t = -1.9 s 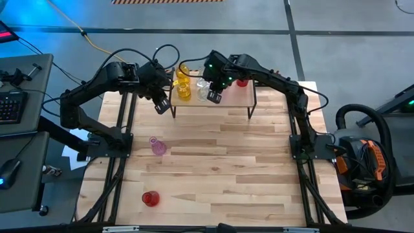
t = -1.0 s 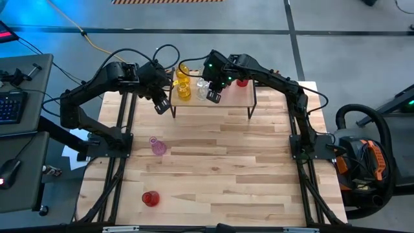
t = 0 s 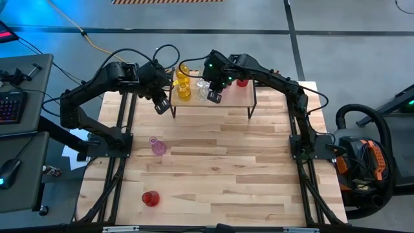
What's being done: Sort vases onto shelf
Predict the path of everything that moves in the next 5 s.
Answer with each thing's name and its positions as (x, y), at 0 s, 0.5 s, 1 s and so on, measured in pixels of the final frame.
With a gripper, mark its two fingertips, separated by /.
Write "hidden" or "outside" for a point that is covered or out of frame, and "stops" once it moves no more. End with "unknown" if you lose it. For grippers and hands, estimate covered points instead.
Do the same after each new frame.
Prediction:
robot's left gripper: (165, 93)/(167, 96) (165, 93)/(167, 96) (165, 93)/(167, 96) (165, 93)/(167, 96) (165, 93)/(166, 96) (165, 93)/(166, 96) (165, 93)/(166, 96) (163, 103)/(164, 106) (162, 120)/(162, 124) (149, 133)/(150, 136) (149, 135)/(150, 139)
robot's right gripper: (211, 88)/(211, 87) (211, 87)/(211, 86) (211, 87)/(211, 86) (209, 87)/(210, 84) (205, 88)/(206, 84) (203, 86)/(204, 83) (202, 82)/(203, 78) (208, 84)/(210, 80) (221, 92)/(224, 89) (225, 109)/(227, 104) (225, 116)/(226, 112)

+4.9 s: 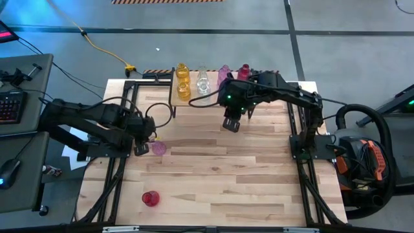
pink glass vase: (158, 147) (158, 147) (158, 147) (158, 147) (158, 147) (159, 147) (163, 142) (164, 142) (170, 138) (176, 133) (176, 133)
robot's left gripper: (149, 136)/(150, 139) (151, 136)/(152, 140) (155, 137)/(156, 140) (152, 136)/(153, 140) (152, 137)/(153, 140) (155, 141)/(156, 141) (159, 138)/(159, 138) (160, 141)/(160, 141) (164, 137)/(164, 137) (166, 132)/(166, 133) (166, 132)/(165, 133)
robot's right gripper: (225, 115)/(226, 111) (225, 120)/(226, 116) (225, 122)/(226, 117) (225, 122)/(226, 117) (225, 122)/(226, 117) (225, 122)/(226, 117) (225, 124)/(226, 119) (225, 126)/(226, 122) (225, 126)/(226, 121) (218, 128)/(219, 124) (214, 136)/(214, 131)

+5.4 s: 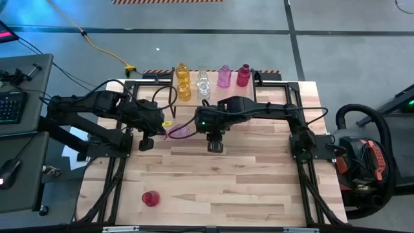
pink glass vase: (177, 133) (177, 133) (177, 133) (180, 133) (183, 133) (188, 132) (194, 132) (196, 135) (198, 134) (209, 121) (226, 102)
robot's left gripper: (166, 132)/(165, 133) (165, 132)/(165, 133) (166, 132)/(166, 133) (167, 132)/(167, 133) (174, 131)/(174, 132) (178, 129)/(178, 130) (180, 128)/(180, 129) (181, 127)/(181, 129) (180, 125)/(180, 129) (174, 117)/(174, 121) (172, 110)/(173, 115)
robot's right gripper: (209, 138)/(209, 132) (210, 144)/(211, 139) (215, 153)/(216, 145) (199, 148)/(199, 141) (186, 135)/(186, 127) (182, 137)/(181, 126) (181, 136)/(181, 129) (181, 137)/(181, 134) (184, 135)/(184, 132) (191, 116)/(192, 113) (210, 92)/(212, 89)

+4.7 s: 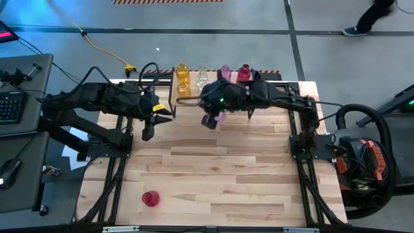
pink glass vase: (215, 113) (234, 95) (230, 94) (228, 95) (226, 97) (224, 93) stops
robot's left gripper: (172, 114)/(172, 119) (172, 107)/(173, 111) (170, 97)/(171, 101) (169, 92)/(171, 96) stops
robot's right gripper: (200, 105)/(202, 102) (220, 86)/(221, 83) (224, 86)/(226, 84) (219, 88)/(221, 85) (224, 90)/(226, 88) (223, 86)/(225, 83) (220, 88)/(222, 86) (220, 86)/(222, 84) stops

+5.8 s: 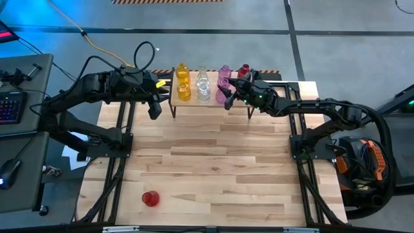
robot's left gripper: (169, 91)/(171, 95) (169, 91)/(171, 95) (164, 103)/(165, 107) (153, 129)/(153, 133) (147, 154)/(147, 157) (142, 168)/(142, 172) (144, 185)/(144, 189) (145, 192)/(146, 196) (147, 192)/(148, 196) stops
robot's right gripper: (218, 85)/(223, 79) (220, 80)/(225, 74) (230, 79)/(233, 71) (229, 98)/(230, 89) (229, 110)/(230, 101) (229, 119)/(229, 109) (228, 125)/(228, 115) (228, 128)/(227, 118) (228, 128)/(227, 118) (228, 129)/(227, 118) (228, 133)/(227, 123)

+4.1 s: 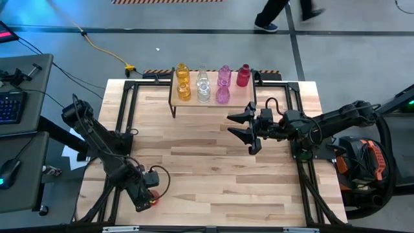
red glass vase: (151, 199) (151, 198) (154, 198) (168, 193) (186, 173) (195, 162) (197, 157) (199, 153) stops
robot's left gripper: (147, 192)/(148, 196) (148, 194)/(148, 196) (151, 195)/(151, 196) (163, 189)/(163, 191) (183, 167)/(183, 168) (194, 152)/(194, 153) (196, 147)/(196, 149) stops
robot's right gripper: (228, 128)/(227, 118) (228, 129)/(227, 119) (228, 134)/(227, 124) (228, 141)/(227, 130) (227, 151)/(226, 141) (219, 158)/(218, 147) (202, 155)/(202, 143) (194, 158)/(194, 146) (193, 154)/(193, 148) stops

